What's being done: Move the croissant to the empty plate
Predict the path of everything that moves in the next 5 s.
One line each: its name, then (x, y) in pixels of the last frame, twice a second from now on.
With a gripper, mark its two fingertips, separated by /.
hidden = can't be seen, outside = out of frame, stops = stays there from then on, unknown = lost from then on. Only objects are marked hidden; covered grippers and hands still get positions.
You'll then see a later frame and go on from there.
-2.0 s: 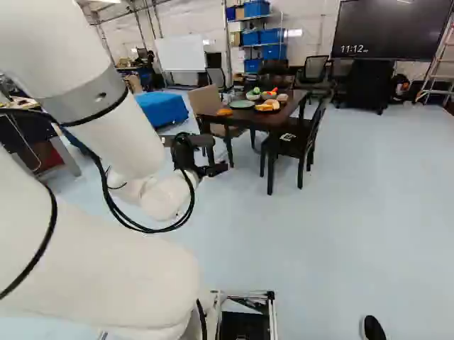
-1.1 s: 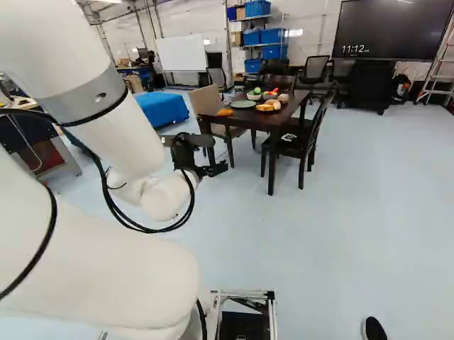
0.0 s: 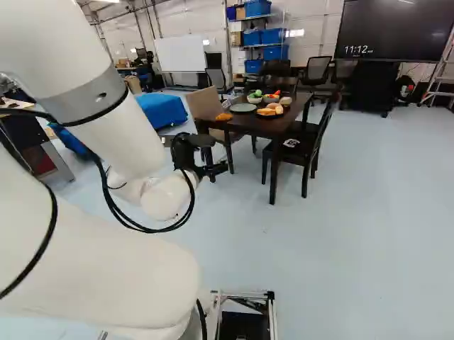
golden croissant: (223, 118) (223, 120) (223, 123) (222, 126) (221, 130) (219, 133) (217, 138) (215, 143) (212, 149) (210, 154) (209, 158)

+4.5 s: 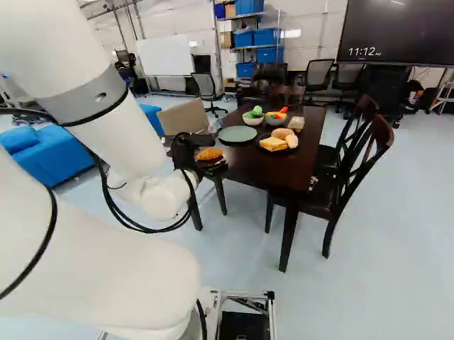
black gripper with orange tips: (227, 166)/(195, 161) (227, 166)/(195, 161) (227, 166)/(195, 161) (226, 159)/(194, 155) (225, 152)/(193, 149) (223, 144)/(192, 142) (224, 142)/(192, 140) (225, 144)/(192, 142) (225, 146)/(192, 144) (224, 149)/(191, 149) (223, 151)/(191, 151)

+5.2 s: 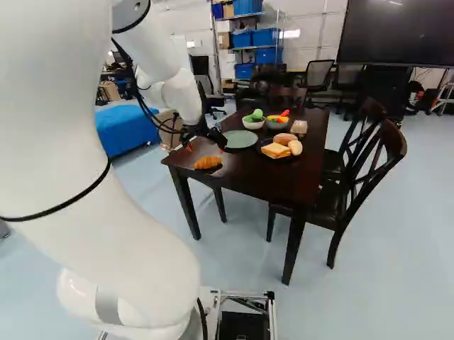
black gripper with orange tips: (222, 152)/(191, 151) (223, 154)/(191, 151) (222, 154)/(191, 152) (222, 154)/(191, 151) (222, 155)/(192, 150) (221, 156)/(193, 149) (219, 158)/(196, 146) (216, 159)/(199, 144) (214, 160)/(201, 143) (213, 158)/(201, 142) (210, 158)/(199, 142)

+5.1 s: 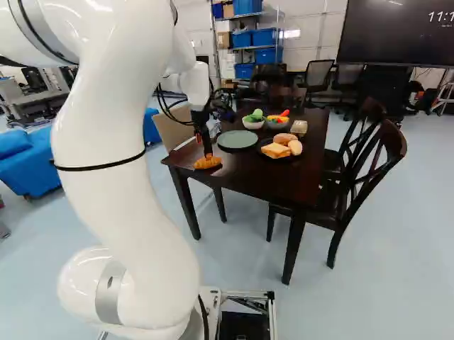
golden croissant: (208, 163) (208, 163) (208, 163) (208, 163) (208, 163) (208, 163) (208, 163) (207, 162) (207, 160) (208, 151) (212, 141)
black gripper with orange tips: (209, 158)/(199, 142) (210, 160)/(200, 144) (211, 161)/(201, 146) (211, 163)/(201, 149) (211, 164)/(202, 151) (210, 164)/(203, 153) (209, 163)/(204, 157) (208, 162)/(204, 156) (208, 159)/(204, 154) (209, 151)/(205, 145) (213, 141)/(210, 136)

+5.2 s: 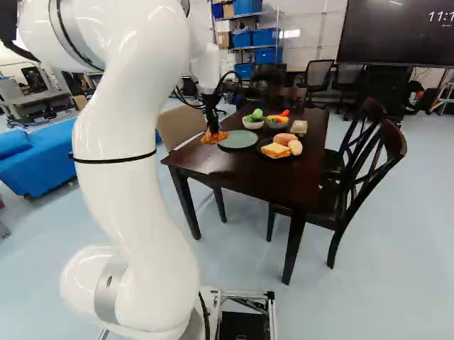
golden croissant: (214, 137) (219, 133) (224, 130) (228, 131) (229, 137) stops
black gripper with orange tips: (215, 137)/(211, 133) (219, 133)/(216, 129) (225, 130)/(221, 125) (229, 132)/(226, 127) (231, 137)/(227, 133) (234, 139)/(226, 128) (234, 137)/(226, 123) (232, 135)/(223, 120) (229, 135)/(221, 119) (227, 136)/(218, 119) (224, 138)/(215, 120)

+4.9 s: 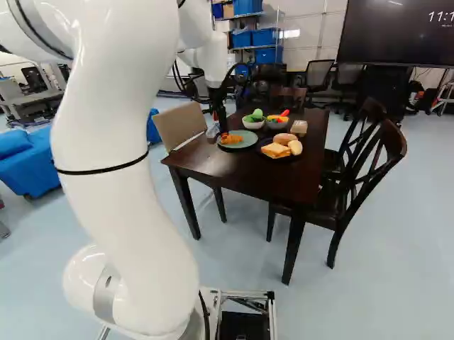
black gripper with orange tips: (225, 137)/(216, 119) (222, 143)/(212, 124) (220, 149)/(209, 128) (215, 156)/(206, 132) (215, 157)/(205, 133) (217, 159)/(206, 135) (221, 161)/(208, 138) (228, 165)/(206, 141) (231, 167)/(207, 145) (233, 167)/(206, 150) (233, 166)/(203, 154)

